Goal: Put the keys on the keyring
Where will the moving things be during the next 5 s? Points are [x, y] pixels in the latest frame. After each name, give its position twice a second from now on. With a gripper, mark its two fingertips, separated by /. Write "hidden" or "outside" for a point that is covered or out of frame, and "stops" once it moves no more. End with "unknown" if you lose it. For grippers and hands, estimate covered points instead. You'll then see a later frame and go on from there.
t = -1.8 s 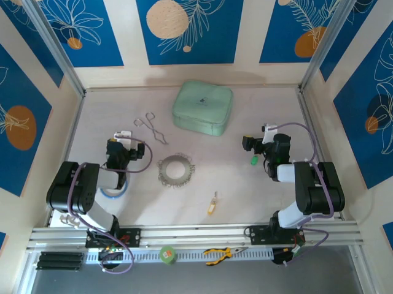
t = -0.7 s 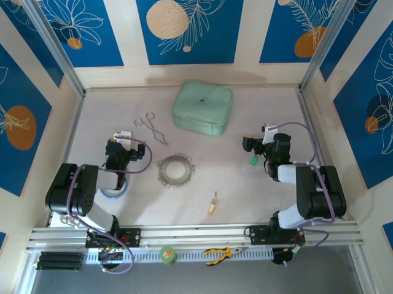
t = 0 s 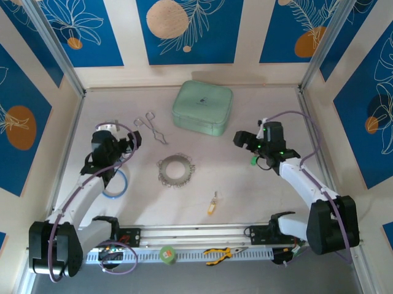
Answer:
metal keyring disc with small rings: [176, 170] [176, 170] [176, 170] [176, 170] [176, 170] [176, 170] [176, 170] [176, 170] [176, 170] [178, 169] [182, 163]
robot's left gripper: [117, 138]/[135, 133] [144, 166]/[158, 162] [147, 178]/[159, 176] [171, 179]/[181, 181] [173, 182]/[178, 183] [174, 183]/[178, 184] [174, 183]/[178, 184] [174, 183]/[177, 183] [173, 183]/[175, 184] [172, 179]/[172, 179] [183, 157]/[183, 157]
robot's right gripper: [238, 137]/[256, 142] [214, 164]/[227, 164] [216, 164]/[226, 166] [216, 164]/[226, 166] [218, 165]/[228, 167] [218, 165]/[228, 166] [218, 165]/[228, 166] [218, 165]/[228, 166] [218, 165]/[228, 166] [220, 163]/[228, 164] [233, 143]/[241, 144]

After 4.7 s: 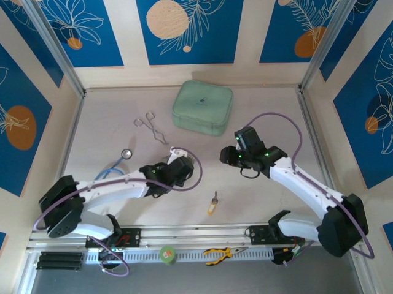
metal keyring disc with small rings: [179, 168] [183, 160] [187, 153] [190, 165] [191, 170] [192, 175] [189, 169] [189, 170] [188, 176] [186, 176] [185, 175]
robot's left gripper: [177, 168]/[177, 168] [184, 145]/[184, 145] [189, 147]/[189, 147] [191, 156]/[191, 156] [190, 158]/[190, 158] [190, 159]/[190, 159] [190, 159]/[190, 159] [181, 153]/[183, 163] [180, 159]/[182, 168] [181, 160]/[182, 165] [183, 166]/[183, 166]
robot's right gripper: [224, 156]/[232, 158] [229, 137]/[237, 137] [209, 144]/[215, 134] [202, 165]/[203, 156] [196, 167]/[196, 160] [193, 165]/[194, 160] [191, 162]/[191, 162] [195, 160]/[195, 159] [190, 163]/[190, 163] [186, 164]/[186, 164] [198, 161]/[199, 154]

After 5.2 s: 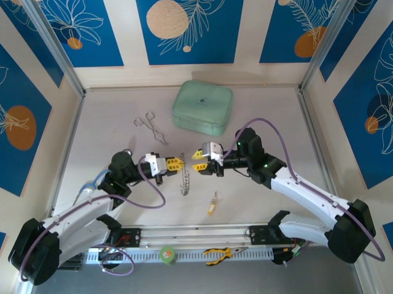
robot's right gripper: [193, 166]/[193, 158] [188, 170]/[187, 163] [188, 169]/[188, 163] [189, 167]/[189, 161] [188, 168]/[188, 163] [186, 167]/[186, 165] [187, 164]/[187, 164] [186, 167]/[186, 166] [187, 169]/[186, 163] [189, 169]/[188, 163] [186, 170]/[186, 166]

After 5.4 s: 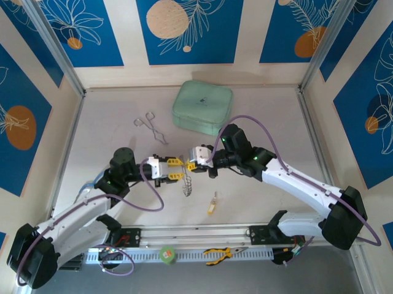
metal keyring disc with small rings: [185, 176] [199, 167] [216, 158] [237, 149] [245, 147] [246, 147] [245, 148] [237, 146] stops
key with yellow tag: [212, 204] [212, 204] [212, 204] [212, 204] hidden hidden hidden hidden hidden [184, 198] [184, 197]
robot's left gripper: [184, 165]/[184, 173] [166, 147]/[174, 159] [182, 174]/[190, 182] [200, 188]/[212, 198] [205, 200]/[216, 210] [205, 201]/[207, 203] [192, 193]/[192, 193] [178, 190]/[178, 190] [179, 188]/[191, 199] [176, 184]/[187, 187] [181, 194]/[190, 191]
robot's right gripper: [186, 166]/[186, 166] [200, 155]/[200, 155] [223, 145]/[223, 144] [247, 136]/[247, 136] [254, 134]/[255, 134] [255, 134]/[255, 134] [253, 135]/[254, 135] [245, 135]/[246, 135] stops

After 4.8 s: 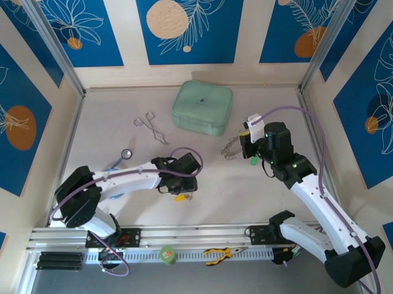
metal keyring disc with small rings: [235, 146] [235, 145] [235, 145] [235, 145] [235, 145] [221, 154] [199, 182] [198, 184] stops
key with yellow tag: [184, 197] [184, 197] [185, 198] [186, 197] [189, 195] [182, 163] [172, 160] [183, 168] [187, 172] stops
robot's left gripper: [182, 189]/[192, 187] [180, 199]/[187, 196] [185, 198]/[188, 195] [187, 198]/[190, 196] [188, 196]/[188, 196] [181, 162]/[181, 162] [172, 160]/[172, 160] [182, 167]/[182, 167] [187, 169]/[187, 169] [188, 171]/[188, 171] [188, 173]/[188, 173]
robot's right gripper: [242, 135]/[243, 135] [244, 134]/[244, 134] [244, 134]/[244, 134] [244, 134]/[244, 134] [244, 134]/[244, 134] [228, 144]/[228, 143] [204, 168]/[205, 167] [198, 175]/[198, 174] [197, 175]/[197, 175] stops

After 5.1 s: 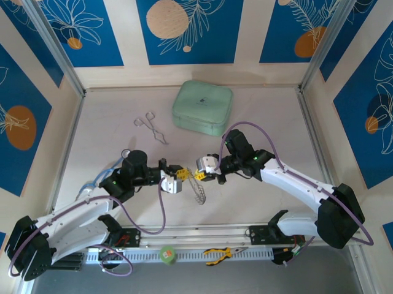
metal keyring disc with small rings: [196, 186] [194, 183] [193, 184] [193, 183] [193, 182] [192, 178] [191, 178] [190, 179] [189, 180] [179, 166] [169, 151]
key with yellow tag: [188, 174] [188, 175] [188, 175] [188, 175] [187, 174] [193, 168] [193, 167] [192, 168] [191, 169] hidden hidden
robot's left gripper: [188, 172]/[188, 172] [187, 174]/[187, 174] [188, 175]/[188, 175] [187, 175]/[187, 175] [187, 175]/[187, 175] [178, 165]/[180, 177] [185, 168]/[187, 176] [186, 171]/[187, 174] [187, 173]/[187, 174] [178, 156]/[178, 156] [166, 150]/[166, 150]
robot's right gripper: [196, 177]/[196, 176] [195, 176]/[195, 176] [194, 175]/[194, 175] [194, 175]/[194, 175] [194, 172]/[194, 172] [193, 169]/[193, 169] [191, 172]/[191, 171] [191, 173]/[191, 172] [190, 173]/[190, 172] [197, 157]/[199, 146] [179, 175]/[181, 166]

